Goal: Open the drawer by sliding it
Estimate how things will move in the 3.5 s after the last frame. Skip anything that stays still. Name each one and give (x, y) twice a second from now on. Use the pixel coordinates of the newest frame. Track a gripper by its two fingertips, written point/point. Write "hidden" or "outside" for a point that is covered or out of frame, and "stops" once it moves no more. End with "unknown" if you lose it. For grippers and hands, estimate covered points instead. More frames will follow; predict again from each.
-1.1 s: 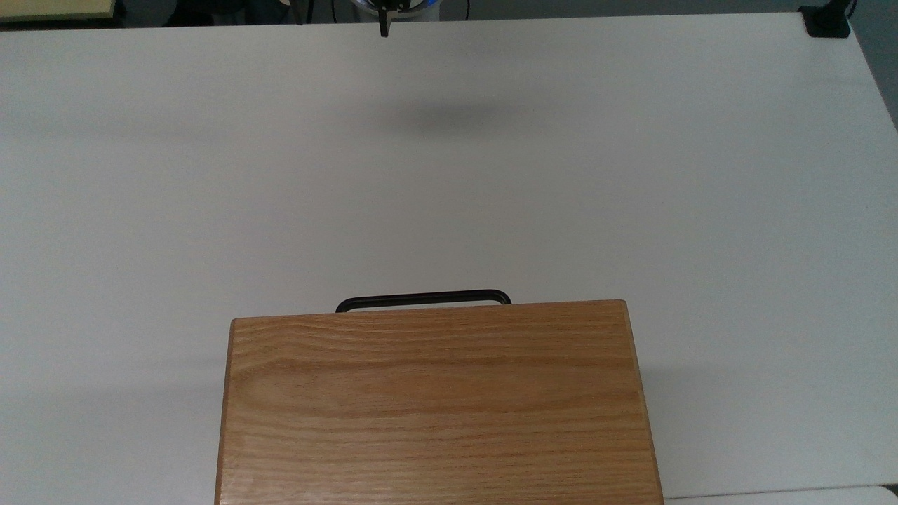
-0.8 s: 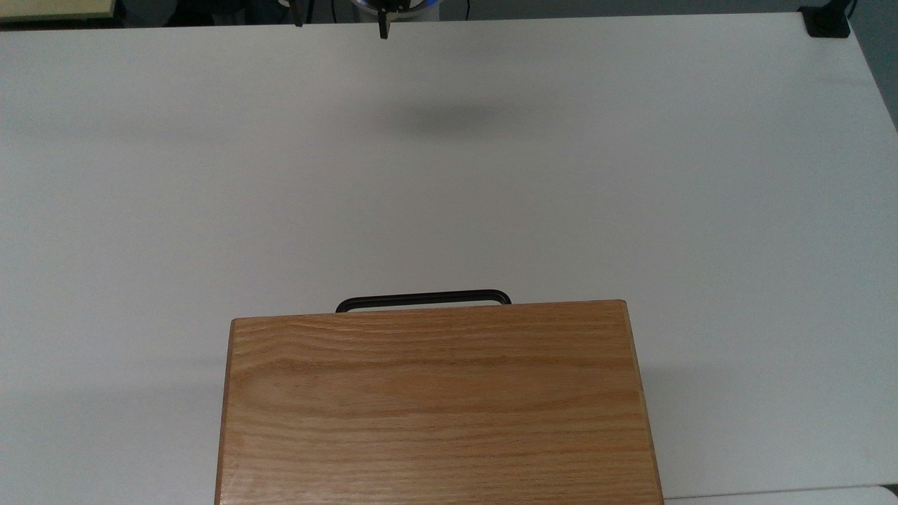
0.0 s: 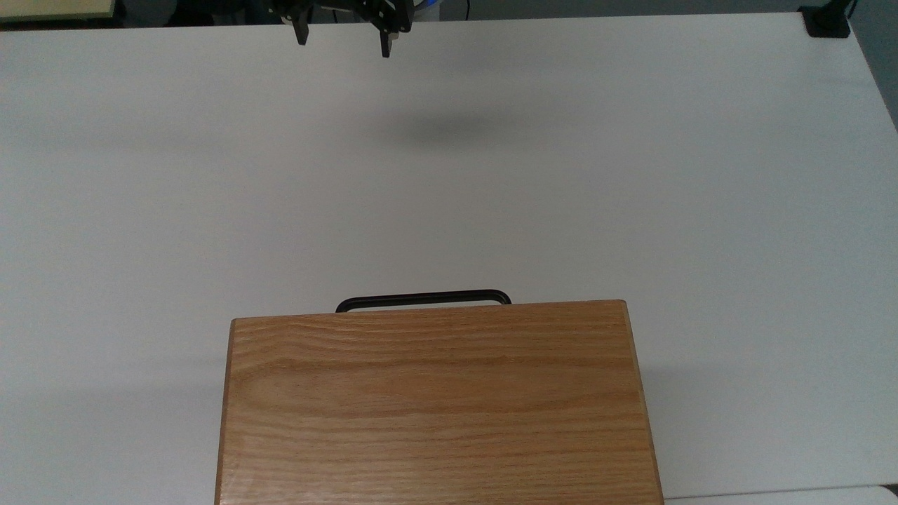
wooden drawer with black handle: (436, 433) (436, 433) (436, 433) (436, 433) (435, 411) (429, 321) (425, 250) (423, 219)
gripper: (310, 39)/(386, 50) (345, 135)/(402, 170) (371, 223)/(387, 261) (416, 283)/(424, 301) (421, 301)/(424, 308) (415, 208)/(419, 214) (411, 122)/(416, 128) (398, 50)/(448, 66)

